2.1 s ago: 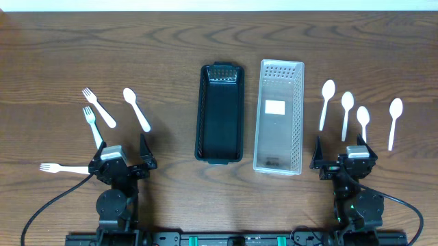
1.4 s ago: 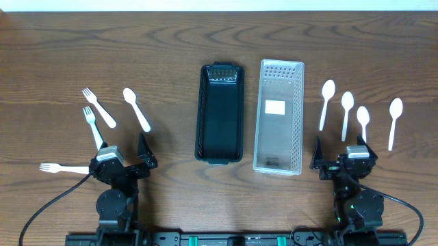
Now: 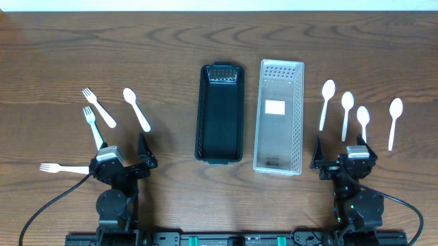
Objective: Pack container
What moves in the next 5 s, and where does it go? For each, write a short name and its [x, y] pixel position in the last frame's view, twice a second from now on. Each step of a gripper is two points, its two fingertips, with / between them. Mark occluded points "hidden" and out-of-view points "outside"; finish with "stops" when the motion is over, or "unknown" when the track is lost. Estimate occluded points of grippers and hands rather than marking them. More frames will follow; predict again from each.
white perforated basket: [279, 117] [279, 117] [279, 117] [279, 117] [279, 117] [279, 117] [276, 117] [270, 117] [267, 117] stops
robot's left gripper: [106, 144]/[141, 137] [106, 144]/[141, 137] [106, 145]/[139, 136] [93, 105]/[133, 95] [115, 94]/[152, 87] [133, 98]/[144, 97] [132, 98]/[145, 96] [131, 99]/[146, 96] [130, 99]/[146, 96] [125, 99]/[152, 96] [125, 99]/[152, 96]
robot's right gripper: [319, 138]/[357, 136] [319, 138]/[357, 136] [316, 137]/[353, 136] [333, 102]/[372, 105] [339, 85]/[345, 85] [323, 103]/[324, 104] [299, 111]/[300, 111] [288, 109]/[289, 109] [286, 106]/[288, 106] [299, 101]/[315, 104] [330, 89]/[355, 97]

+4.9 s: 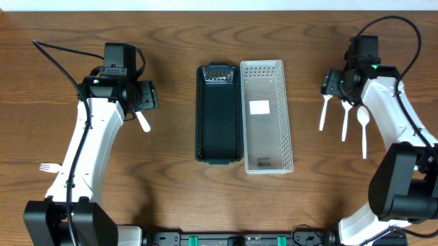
white plastic spoon: [326, 103] [326, 103] [326, 103] [326, 103] [326, 105] [282, 78] [258, 109] [257, 115] stops
robot's right gripper: [328, 87]/[352, 94] [323, 97]/[350, 105] [315, 103]/[340, 110] [322, 104]/[329, 105] [326, 105]/[326, 105] [286, 67]/[286, 67] [257, 109]/[260, 109] [273, 59]/[303, 57] [351, 79]/[384, 88] [332, 106]/[361, 115] [329, 113]/[353, 120]

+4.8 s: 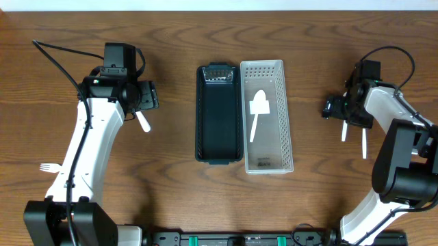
white plastic spoon: [346, 115] [344, 114] [326, 87] [309, 61] [287, 82] [265, 104] [253, 117] stops
white plastic spoon: [363, 131] [363, 131] [363, 131] [363, 131] [363, 131] [363, 131] [363, 131] [363, 131] [363, 131] [351, 123] [325, 107]
robot's right gripper: [328, 114]/[356, 122] [335, 115]/[346, 119] [340, 115]/[340, 115] [308, 65]/[308, 65] [260, 108]/[263, 108] [276, 71]/[297, 69] [388, 84]/[421, 94] [360, 123]/[385, 131] [349, 127]/[374, 135] [361, 129]/[361, 129] [331, 94]/[331, 94]

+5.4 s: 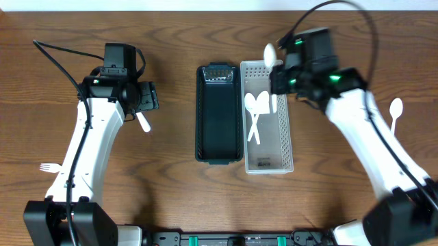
white plastic spoon: [272, 77] [254, 118] [250, 118] [250, 118] [250, 118] [250, 118] [250, 118] [250, 118] [250, 118] [255, 119] [255, 119]
white plastic spoon: [394, 122] [394, 122] [394, 122] [394, 122] [394, 122] [393, 122] [382, 115] [343, 88] [267, 77] [253, 118] [253, 119]
robot's left gripper: [125, 101]/[152, 97] [125, 102]/[152, 98] [125, 102]/[152, 98] [125, 102]/[152, 98] [125, 102]/[152, 98] [125, 102]/[152, 98] [125, 102]/[152, 98] [125, 102]/[152, 98] [125, 102]/[152, 99] [125, 103]/[152, 99] [112, 85]/[140, 77]
robot's right gripper: [272, 77]/[272, 77] [256, 101]/[269, 100] [380, 49]/[406, 57] [401, 95]/[425, 105] [382, 110]/[404, 118] [381, 117]/[397, 123] [387, 120]/[387, 120] [343, 64]/[343, 64] [265, 81]/[265, 81] [254, 95]/[267, 95] [303, 33]/[323, 34]

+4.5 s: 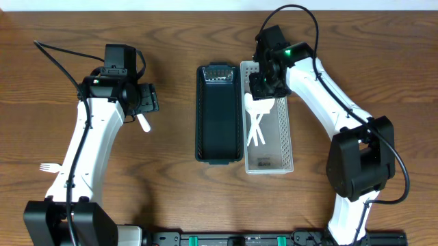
white thick-handled spoon: [136, 109] [136, 109] [136, 109] [136, 109] [143, 103] [159, 88] [194, 87] [218, 114] [221, 120] stops
robot's left gripper: [125, 103]/[152, 99] [112, 85]/[140, 77] [122, 105]/[144, 95] [130, 112]/[151, 103] [137, 107]/[141, 105] [140, 104]/[141, 104] [201, 84]/[203, 84] [225, 113]/[227, 113] [206, 88]/[225, 95] [76, 92]/[102, 80] [69, 131]/[91, 117]
robot's right gripper: [254, 95]/[267, 95] [303, 33]/[323, 34] [357, 39]/[379, 43] [357, 40]/[379, 44] [356, 41]/[379, 45] [366, 39]/[389, 43] [384, 40]/[407, 46] [384, 41]/[407, 46] [384, 41]/[408, 47] [387, 44]/[411, 50] [385, 50]/[409, 56]

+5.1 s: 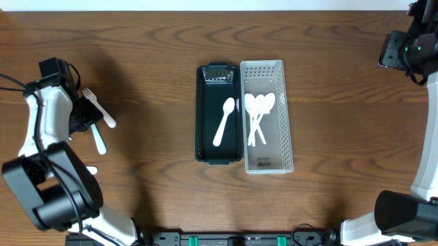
pale mint plastic fork: [94, 130] [94, 130] [95, 130] [98, 128] [103, 120] [166, 109] [217, 101] [215, 107] [213, 113] stops
robot's left gripper: [71, 133]/[92, 119] [81, 132]/[101, 120] [90, 129]/[100, 123] [95, 127]/[99, 124] [101, 112]/[104, 111] [196, 69]/[198, 69] [221, 101]/[224, 101] [210, 82]/[226, 87] [82, 57]/[105, 46] [89, 102]/[106, 87] [95, 108]/[111, 94]
robot's right gripper: [385, 52]/[409, 57] [384, 55]/[408, 60] [385, 55]/[409, 61] [387, 55]/[411, 61] [388, 55]/[412, 60] [388, 54]/[412, 59] [387, 54]/[412, 60] [387, 54]/[412, 60] [386, 57]/[411, 63] [385, 61]/[410, 67] [383, 70]/[408, 75]

